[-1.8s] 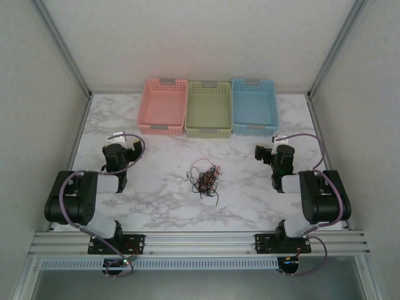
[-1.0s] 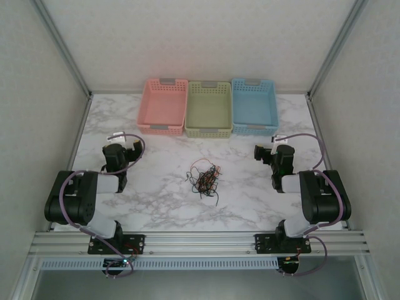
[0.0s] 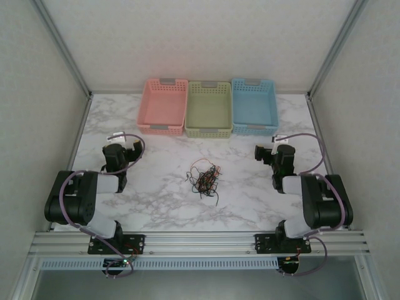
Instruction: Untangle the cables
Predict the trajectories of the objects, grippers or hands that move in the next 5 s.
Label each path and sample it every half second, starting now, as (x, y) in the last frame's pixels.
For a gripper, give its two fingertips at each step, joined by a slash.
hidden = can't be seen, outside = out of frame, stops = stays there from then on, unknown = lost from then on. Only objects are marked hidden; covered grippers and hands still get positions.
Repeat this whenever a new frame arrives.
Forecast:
black cable: (207, 183) (207, 183) (207, 183) (206, 183) (205, 184) (204, 184) (204, 184) (204, 183) (205, 182) (205, 182) (212, 175)
black cable: (203, 183) (203, 183) (203, 183) (203, 183) (201, 183) (200, 183) (198, 184) (197, 186) (195, 188) (195, 188) (202, 185)
robot's left gripper: (116, 145)/(137, 142) (106, 135)/(129, 127) (128, 156)/(145, 144) (130, 174)/(150, 165) (108, 170)/(130, 161) (107, 172)/(130, 164) (133, 161)/(153, 155) (168, 171)/(187, 171) (181, 171)/(195, 173) (187, 171)/(195, 172) (179, 165)/(180, 165)
robot's right gripper: (261, 146)/(281, 147) (279, 126)/(299, 137) (236, 154)/(250, 161) (211, 167)/(225, 172) (206, 170)/(219, 172) (215, 173)/(215, 173) (204, 167)/(204, 167) (212, 174)/(212, 174) (215, 171)/(216, 171) (217, 173)/(217, 173) (241, 161)/(241, 161)

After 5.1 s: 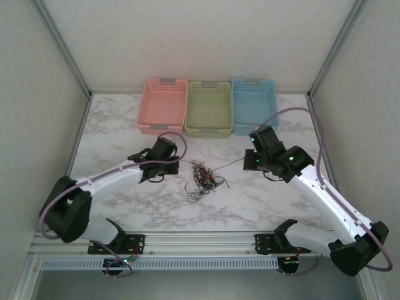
black cable: (212, 174) (221, 168) (234, 171) (232, 169) (225, 168) (219, 169) (218, 168) (219, 166) (221, 164) (256, 168) (264, 181)
orange cable: (199, 172) (188, 167) (181, 171) (176, 173) (174, 174) (174, 174) (175, 173) (178, 171) (181, 169) (181, 170) (172, 178)
black cable: (202, 185) (206, 178) (208, 181) (202, 181) (200, 181) (200, 181) (201, 179) (203, 177) (206, 175) (210, 180) (197, 192)
thin black cable: (204, 179) (203, 173) (204, 176) (198, 176) (196, 176) (196, 176) (197, 175) (200, 173) (202, 171) (203, 174) (196, 186)
black cable: (202, 176) (198, 170) (195, 174) (189, 174) (186, 174) (186, 174) (188, 173) (191, 171) (194, 169) (196, 170) (187, 185)
dark green cable: (201, 174) (193, 170) (189, 176) (184, 177) (182, 178) (182, 178) (184, 177) (187, 175) (190, 174) (192, 174) (182, 185)
robot's left gripper: (175, 165)/(175, 165) (154, 163)/(154, 163) (140, 157)/(140, 157) (139, 160)/(139, 160) (144, 160)/(144, 160) (145, 161)/(145, 161) (145, 161)/(145, 161) (145, 161)/(145, 161) (145, 161)/(145, 161) (140, 161)/(140, 161) (134, 161)/(134, 161)
robot's right gripper: (249, 159)/(250, 159) (281, 162)/(281, 162) (308, 169)/(308, 169) (299, 167)/(300, 167) (246, 172)/(251, 173) (216, 159)/(224, 161) (211, 163)/(219, 165) (212, 165)/(216, 167) (216, 160)/(217, 160) (263, 147)/(263, 147) (284, 168)/(284, 168)

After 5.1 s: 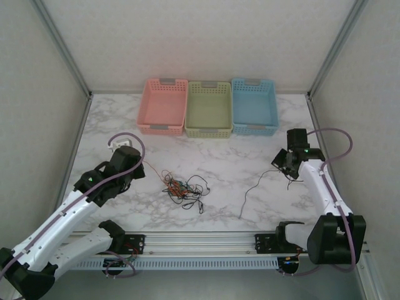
black cable: (262, 184) (272, 149) (265, 96) (258, 80) (247, 103) (250, 101) (253, 99) stops
robot's left gripper: (134, 161)/(134, 161) (137, 162)/(137, 162) (140, 162)/(140, 162) (142, 162)/(142, 162) (142, 162)/(142, 162) (143, 162)/(144, 162) (148, 165)/(149, 165) (149, 174)/(149, 174) stops
robot's right gripper: (281, 167)/(282, 167) (285, 119)/(285, 119) (283, 66)/(283, 66) (273, 51)/(273, 51) (253, 79)/(259, 85) (250, 94)/(257, 100) (220, 122)/(228, 125) (197, 176)/(205, 178) (188, 175)/(196, 178) (188, 179)/(194, 181) (193, 176)/(193, 176)

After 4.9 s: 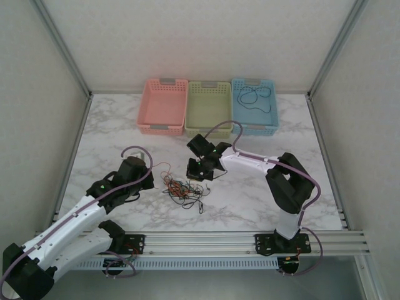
orange cable: (171, 181) (172, 178) (173, 175) (174, 170) (173, 163) (176, 167) (181, 167) (182, 167) (182, 167) (186, 169) (190, 162)
black cable: (193, 196) (196, 194) (200, 192) (203, 188) (202, 179) (203, 182) (205, 183) (205, 182) (205, 183) (214, 180) (236, 170)
thin black cable: (194, 191) (199, 189) (204, 187) (208, 185) (204, 175) (205, 176) (206, 177) (206, 177) (207, 178) (216, 176) (236, 166)
black cable: (185, 189) (194, 183) (203, 178) (214, 171) (221, 162) (219, 167) (218, 169) (212, 170) (211, 171) (214, 172) (222, 161)
dark green cable: (179, 189) (182, 184) (186, 180) (193, 175) (198, 166) (198, 172) (198, 173) (198, 173) (198, 173) (204, 174) (214, 165)
robot's left gripper: (149, 174)/(149, 174) (140, 171)/(141, 171) (122, 171)/(122, 171) (107, 159)/(107, 159) (97, 158)/(98, 158) (96, 159)/(97, 159) (129, 163)/(129, 163) (131, 164)/(131, 164) (131, 164)/(131, 163) (130, 164)/(131, 164) (116, 164)/(116, 164)
robot's right gripper: (191, 178)/(191, 178) (207, 165)/(208, 165) (248, 162)/(248, 162) (270, 157)/(271, 157) (283, 153)/(283, 152) (281, 155)/(282, 155) (252, 153)/(264, 153) (210, 174)/(219, 174) (211, 182)/(216, 182) (217, 177)/(217, 177) (236, 164)/(237, 164)

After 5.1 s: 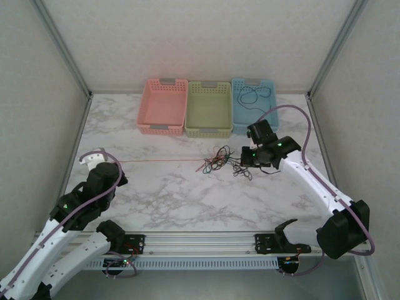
orange cable: (191, 161) (191, 161) (152, 174) (159, 176) (165, 178) (172, 179) (173, 174) stops
black cable: (239, 169) (260, 169) (259, 171) (248, 160) (234, 160) (217, 166) (217, 157) (212, 157) (208, 159) stops
thin black cable: (239, 165) (256, 164) (258, 167) (248, 156) (234, 156) (217, 163) (217, 153) (212, 151) (208, 153) stops
black cable: (224, 159) (238, 162) (204, 174) (201, 176) stops
dark green cable: (215, 163) (230, 163) (188, 180) stops
robot's left gripper: (113, 163)/(113, 163) (100, 160)/(100, 160) (66, 159)/(66, 159) (91, 156)/(92, 156) (127, 159)/(127, 159) (150, 169)/(156, 168) (148, 162)/(162, 160) (156, 155)/(169, 155) (175, 151)/(186, 153) (184, 149)/(195, 153) (185, 158)/(196, 166)
robot's right gripper: (246, 160)/(246, 160) (269, 164)/(269, 164) (274, 168)/(274, 168) (256, 159)/(256, 160) (237, 128)/(237, 128) (221, 147)/(222, 147) (221, 135)/(222, 136) (218, 129)/(218, 129) (212, 133)/(212, 133) (210, 135)/(210, 135) (211, 139)/(211, 139)

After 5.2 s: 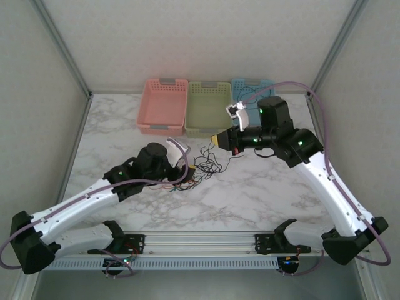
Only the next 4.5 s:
black cable: (207, 163) (207, 167) (208, 172) (208, 177) (207, 174) (200, 172) (177, 141) (153, 145) (129, 148) (124, 152)
thin black cable: (208, 157) (208, 160) (209, 163) (209, 166) (210, 166) (210, 162) (220, 136) (241, 142) (262, 149) (283, 165)
robot's left gripper: (182, 158)/(194, 168) (180, 160)/(190, 173) (193, 167)/(201, 180) (198, 168)/(205, 179) (202, 174)/(204, 176) (196, 169)/(197, 169) (153, 146)/(154, 146) (135, 148)/(135, 148) (108, 148)/(109, 148) (110, 149)/(110, 149)
robot's right gripper: (213, 140)/(214, 140) (215, 145)/(215, 145) (211, 150)/(211, 149) (211, 151)/(211, 151) (211, 151)/(211, 151) (216, 147)/(216, 147) (275, 135)/(275, 135) (284, 138)/(284, 138) (305, 147)/(305, 147) (300, 149)/(300, 149)

